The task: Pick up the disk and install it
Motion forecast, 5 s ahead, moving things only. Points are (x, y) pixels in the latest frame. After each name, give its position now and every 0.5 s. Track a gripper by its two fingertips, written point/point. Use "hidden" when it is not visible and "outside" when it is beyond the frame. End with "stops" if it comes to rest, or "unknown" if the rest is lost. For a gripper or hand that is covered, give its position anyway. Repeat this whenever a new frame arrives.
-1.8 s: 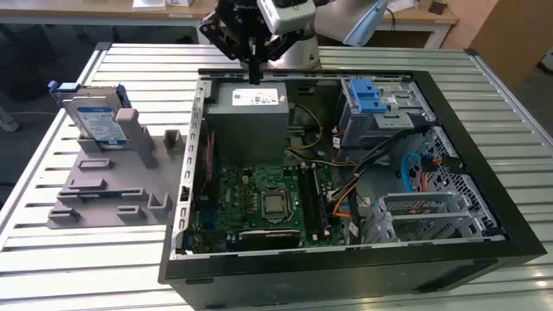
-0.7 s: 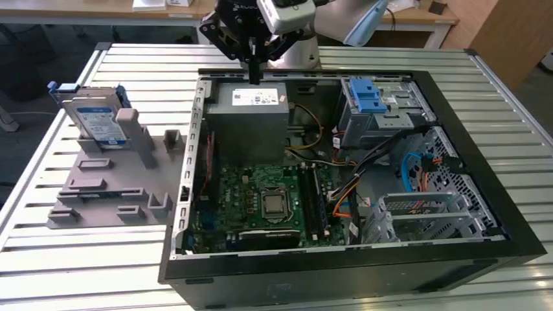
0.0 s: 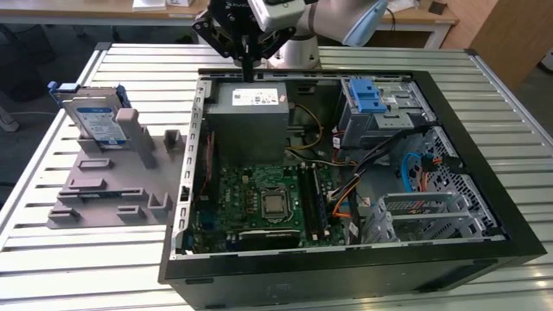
gripper: (248, 80)/(248, 80) (243, 79)/(243, 79) (241, 80)/(240, 80) (238, 80)/(238, 80) (235, 80)/(234, 80) (232, 80)/(232, 80) (229, 79)/(229, 79) (226, 79)/(226, 79) (223, 79)/(223, 79) (221, 79)/(220, 79) (219, 79)/(218, 79)

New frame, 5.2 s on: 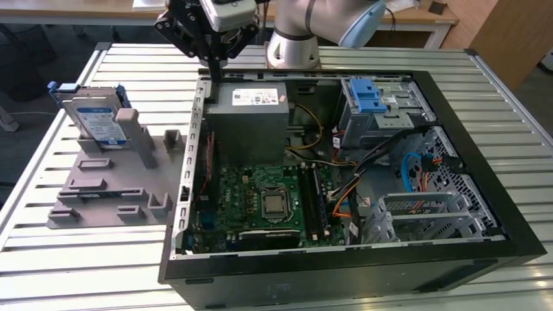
gripper: (217, 79)/(217, 79) (215, 80)/(215, 80) (212, 80)/(212, 80) (210, 80)/(209, 80) (207, 80)/(207, 80) (204, 80)/(204, 80) (201, 80)/(201, 80) (198, 80)/(198, 80) (195, 80)/(194, 79) (191, 79)/(191, 79) (188, 79)/(187, 79)

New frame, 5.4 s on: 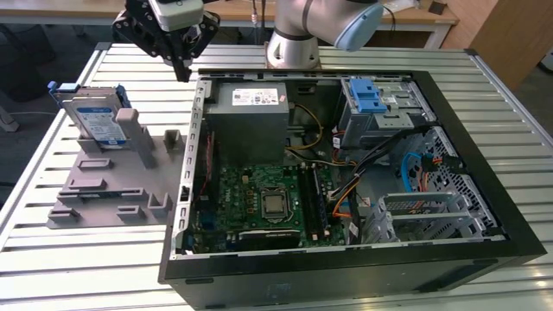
gripper: (185, 79)/(184, 79) (181, 79)/(181, 79) (178, 79)/(177, 79) (174, 79)/(174, 79) (171, 79)/(171, 79) (167, 78)/(167, 78) (163, 78)/(163, 78) (159, 78)/(158, 78) (153, 78)/(153, 78) (146, 77)/(146, 77) (137, 76)/(136, 76)

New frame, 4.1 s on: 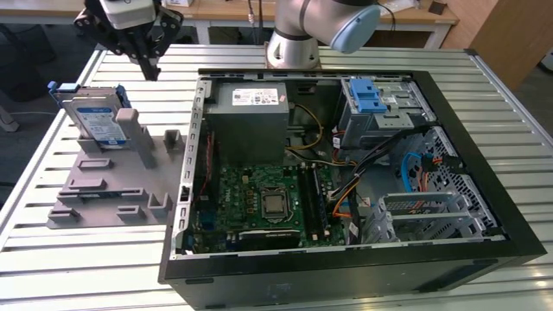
gripper: (152, 77)/(152, 77) (144, 77)/(144, 77) (135, 76)/(135, 76) (126, 76)/(126, 76) (118, 74)/(118, 74) (109, 73)/(109, 73) (98, 72)/(98, 72) (84, 72)/(84, 72) (77, 72)/(76, 72) (71, 72)/(70, 72) (66, 71)/(66, 71)

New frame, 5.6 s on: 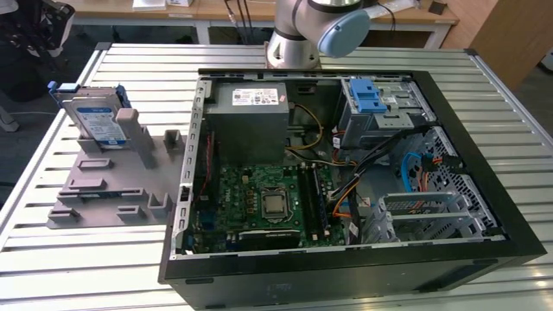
gripper: (60, 69)/(59, 69) (55, 69)/(54, 69) (51, 69)/(50, 69) (49, 69)/(49, 69) (49, 69)/(48, 69) (48, 69)/(48, 69) (48, 69)/(47, 69) (47, 69)/(46, 69) stops

